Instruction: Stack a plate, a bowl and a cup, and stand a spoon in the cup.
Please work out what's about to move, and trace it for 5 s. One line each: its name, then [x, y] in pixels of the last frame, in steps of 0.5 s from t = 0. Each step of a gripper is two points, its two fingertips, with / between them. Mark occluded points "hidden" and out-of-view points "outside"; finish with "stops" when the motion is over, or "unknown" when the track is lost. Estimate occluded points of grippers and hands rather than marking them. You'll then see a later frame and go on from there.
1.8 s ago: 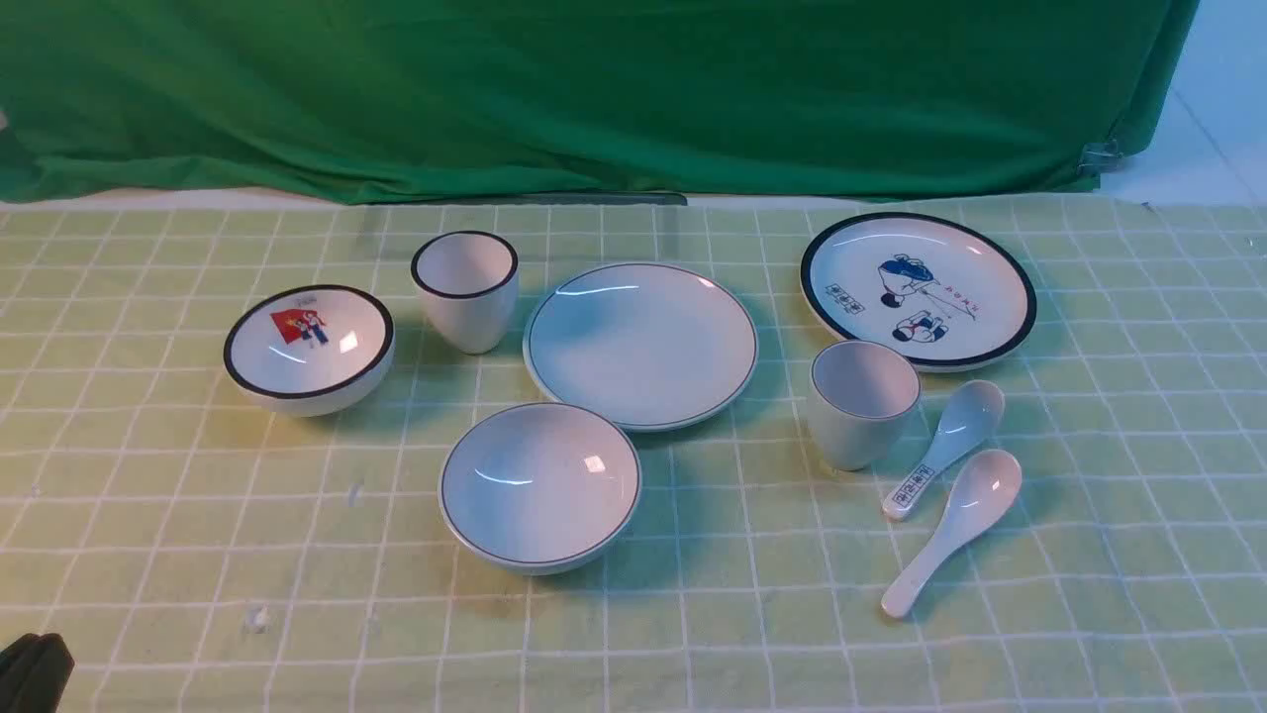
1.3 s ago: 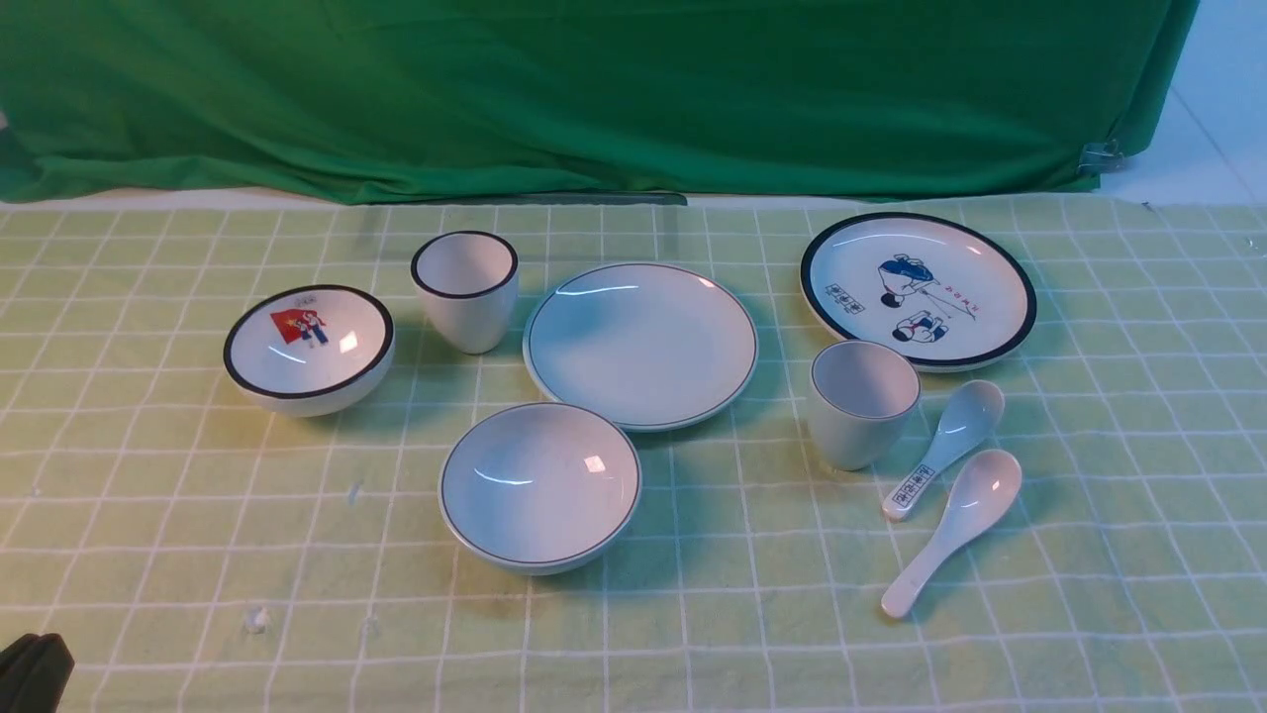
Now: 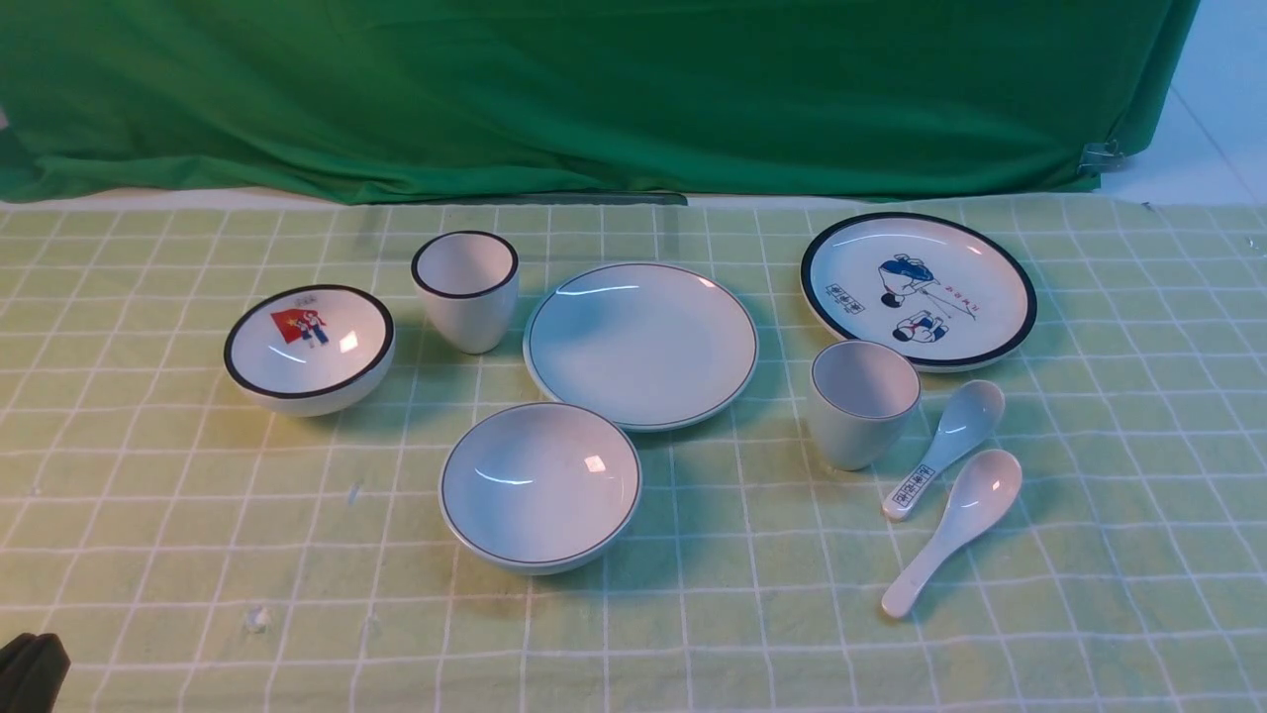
white bowl with thin rim: [541, 487] [541, 487] [541, 487] [541, 487] [541, 487] [542, 486] [603, 319] [651, 317] [664, 330] stops
robot's left gripper: [47, 654]/[51, 654] outside outside [150, 303]/[154, 302] [407, 418]/[438, 420] [449, 469]/[488, 470] [532, 272]/[536, 272] [590, 312]/[597, 312] [565, 298]/[617, 299] [428, 76]/[439, 76] [136, 440]/[138, 441]
robot's right gripper: outside outside outside [1213, 373]/[1220, 370] [1068, 448]/[1074, 446] [1061, 429]/[1070, 425] [1057, 417]/[1068, 412] [1048, 411]/[1061, 406] [1040, 437]/[1055, 431] [940, 401]/[996, 383] [902, 438]/[921, 429]

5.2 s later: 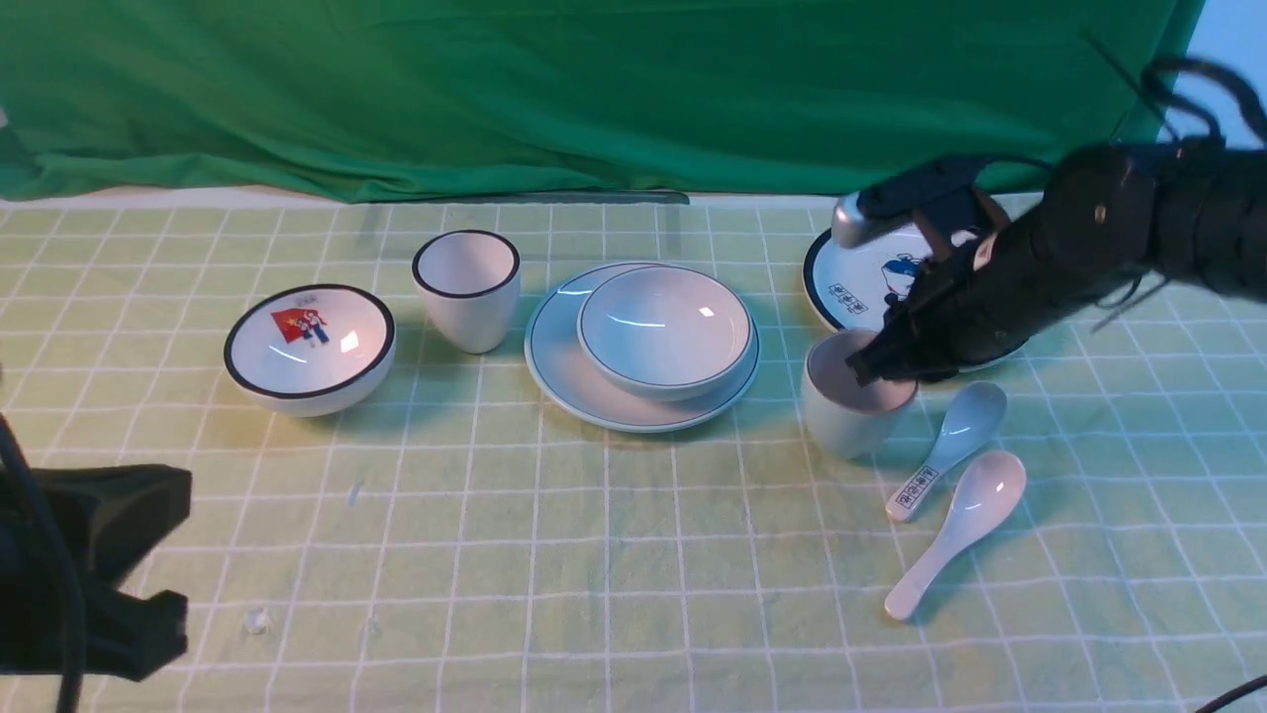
white cup with thin rim: [857, 392] [663, 210] [641, 256] [633, 285] [648, 288] [654, 300] stops
robot's left gripper: [169, 485]/[171, 486] [191, 438]/[193, 439] stops
robot's right gripper: [898, 412]/[908, 406] [712, 244]/[723, 236] [688, 314]/[698, 307] [665, 298]/[675, 291] [693, 304]/[702, 298] [697, 326]/[707, 319] [707, 267]/[747, 229] [955, 476]/[960, 430] [947, 583]/[933, 531] [953, 559]/[949, 494] [972, 609]/[960, 535]

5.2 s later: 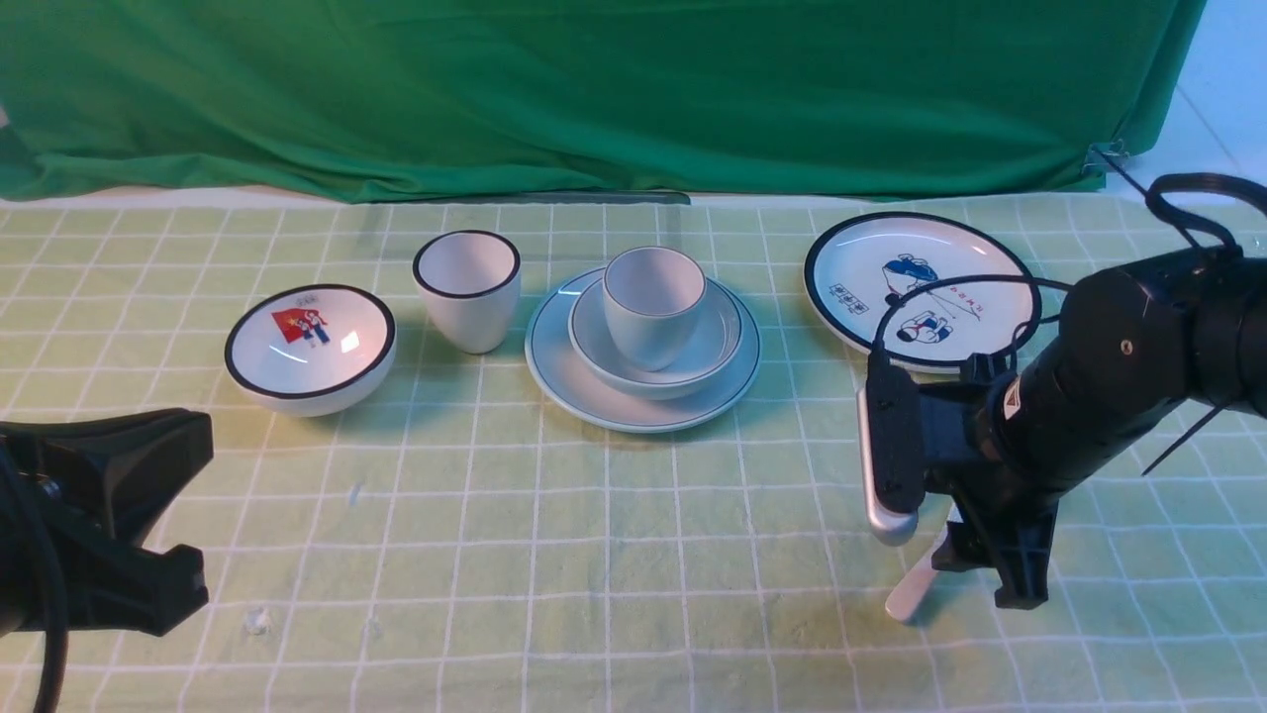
plain white spoon: [958, 527] [950, 521] [944, 509] [944, 509] [949, 545] [846, 427] [739, 293] [651, 182] [626, 228] [626, 249] [626, 265]
robot's right gripper: [975, 618]/[960, 547] [959, 629]/[945, 569] [950, 602]/[950, 584] [933, 573]/[940, 513] [896, 603]/[898, 576] [829, 489]/[840, 470] [632, 224]/[650, 211] [572, 135]/[590, 120] [550, 193]/[568, 177] [558, 170]/[594, 137] [945, 106]/[949, 102]

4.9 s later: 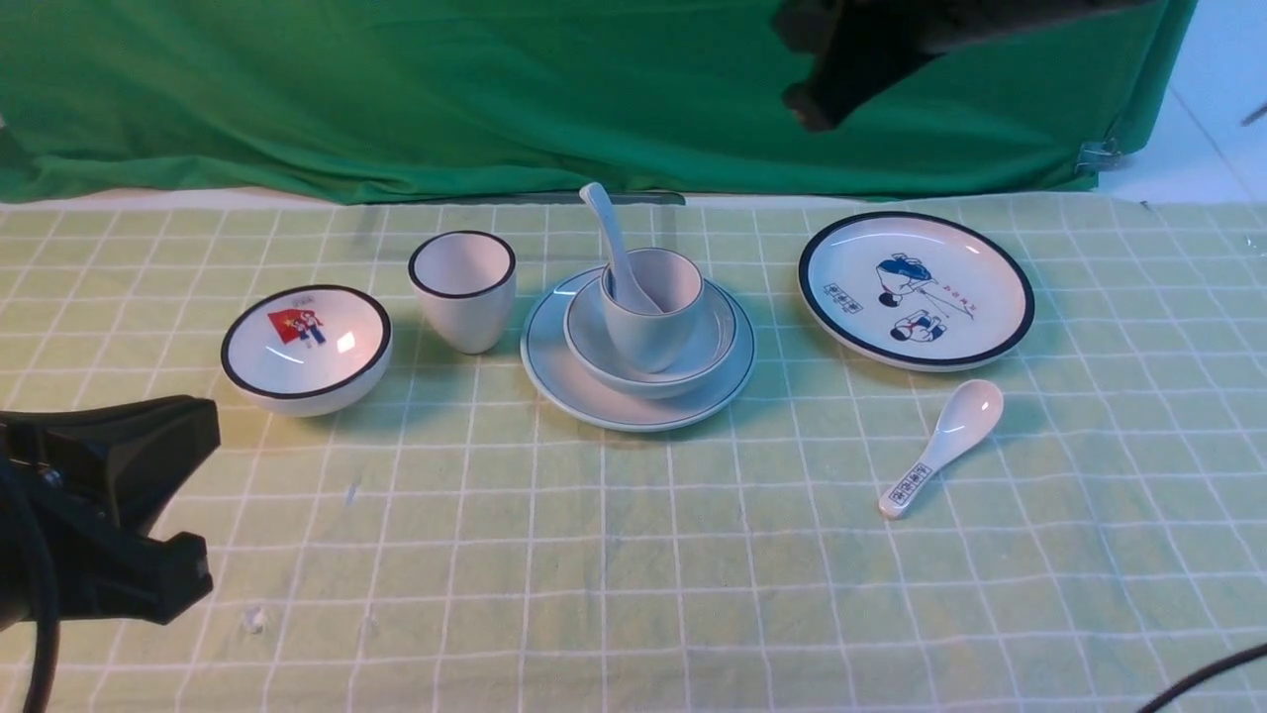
robot's left gripper: [195, 418]/[199, 419] [200, 411]/[203, 412] [199, 409]/[203, 410] [199, 409]/[203, 410] [199, 409]/[202, 410] [199, 409]/[202, 410] [199, 409]/[202, 410] [199, 409]/[202, 410] [205, 446]/[208, 447] [26, 575]/[29, 575] [64, 649]/[67, 649]
robot's right gripper: [825, 105]/[829, 100] [1166, 174]/[1171, 170] [1209, 520]/[1216, 516] [1169, 640]/[1173, 638] outside outside outside outside outside stops

